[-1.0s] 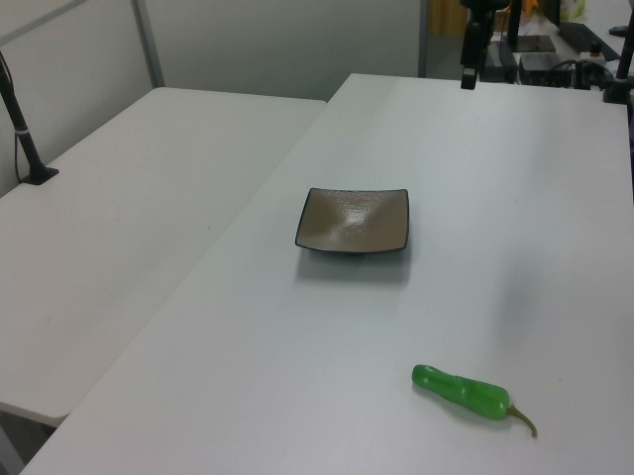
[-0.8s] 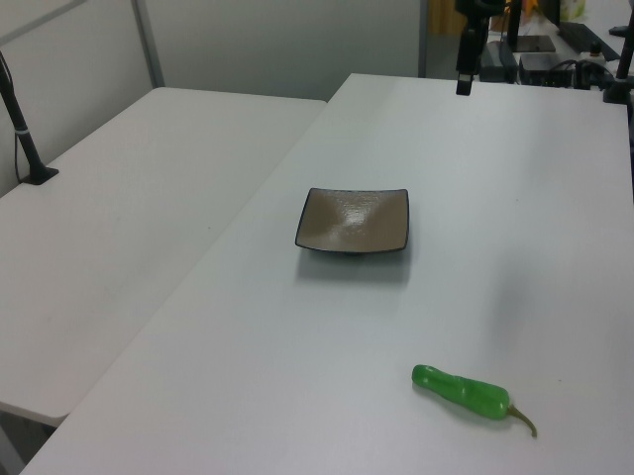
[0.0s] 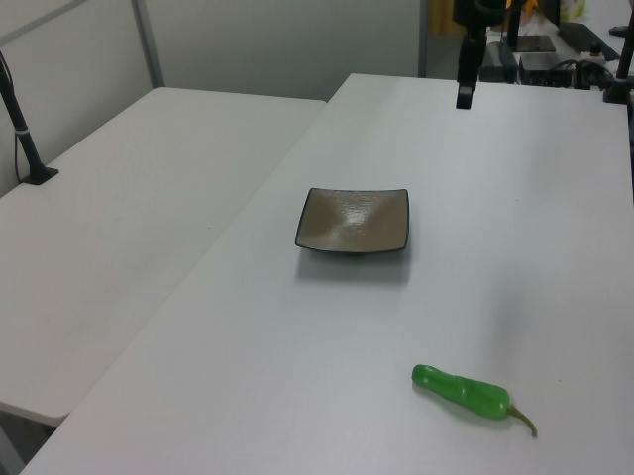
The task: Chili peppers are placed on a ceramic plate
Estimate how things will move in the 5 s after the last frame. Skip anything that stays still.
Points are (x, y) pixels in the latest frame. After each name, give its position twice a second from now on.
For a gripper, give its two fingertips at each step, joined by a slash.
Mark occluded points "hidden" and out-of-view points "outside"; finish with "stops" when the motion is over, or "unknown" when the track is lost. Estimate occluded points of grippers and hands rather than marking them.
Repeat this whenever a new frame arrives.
green chili pepper: (468, 394) (468, 394) (468, 394) (468, 394) (468, 394) (468, 392) (468, 384) (467, 354) (473, 255) (473, 168) (459, 132)
gripper: (468, 91)/(462, 108) (469, 135)/(474, 157) (473, 215)/(472, 245) (467, 293)/(455, 335) (464, 344)/(449, 389) (467, 363)/(453, 409) (467, 380)/(460, 404) (463, 354)/(458, 373) (469, 256)/(465, 272) (470, 172)/(467, 183) (458, 135)/(455, 144)

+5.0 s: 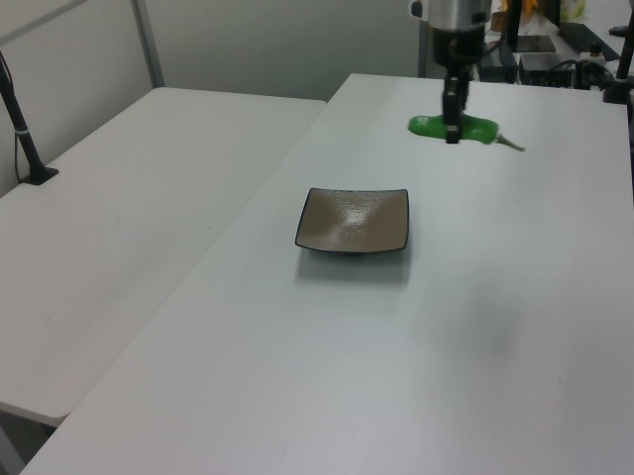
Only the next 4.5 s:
green chili pepper: (458, 130) (393, 148) (359, 175) (344, 196) (338, 212) (343, 215) stops
gripper: (454, 134)/(451, 143) (390, 148)/(385, 156) (353, 179)/(347, 186) (340, 201)/(332, 208) (338, 207)/(327, 215) (340, 191)/(319, 205) (380, 140)/(359, 154) (459, 94)/(440, 109) (497, 81)/(485, 98) (475, 96)/(467, 113)

